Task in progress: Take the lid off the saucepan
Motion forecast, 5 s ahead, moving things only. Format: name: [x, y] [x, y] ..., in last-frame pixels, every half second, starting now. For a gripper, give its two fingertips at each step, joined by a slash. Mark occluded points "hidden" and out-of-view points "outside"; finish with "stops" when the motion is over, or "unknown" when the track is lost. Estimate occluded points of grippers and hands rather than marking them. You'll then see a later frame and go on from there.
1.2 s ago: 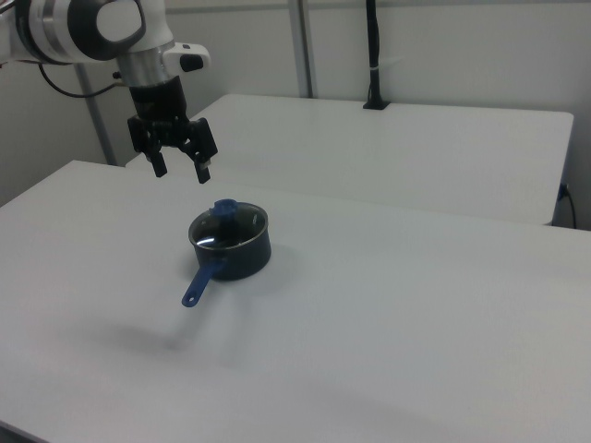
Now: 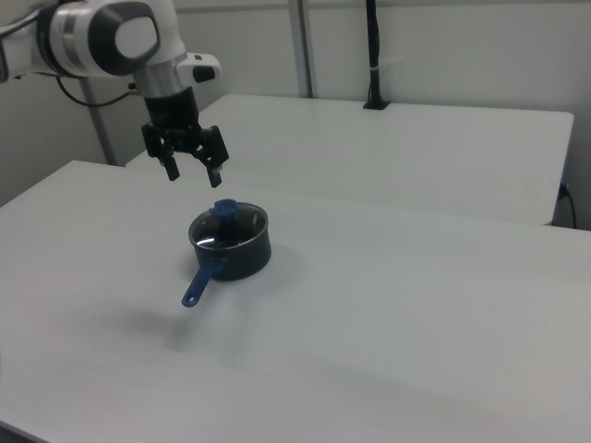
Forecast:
glass lid with blue knob: [228, 224] [228, 224] [228, 224] [228, 224] [228, 224] [235, 217] [245, 208] [278, 241] [289, 276] [277, 301] [265, 326]
gripper: [216, 185]/[178, 179] [229, 192]/[193, 186] [234, 201]/[200, 196] [238, 210]/[205, 206] [238, 214]/[210, 210] [239, 211]/[217, 208] [251, 195]/[229, 192] [293, 218]/[268, 215] [304, 288]/[277, 283] [276, 310]/[249, 306] [275, 323]/[233, 315]

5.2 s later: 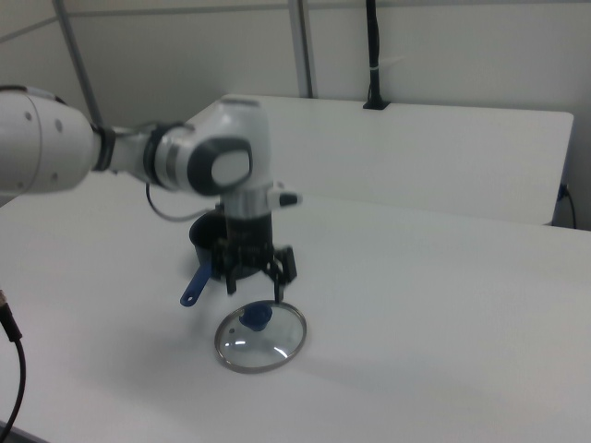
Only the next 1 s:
gripper: [279, 303]/[235, 295] [249, 216]/[210, 210] [197, 187]/[161, 180]

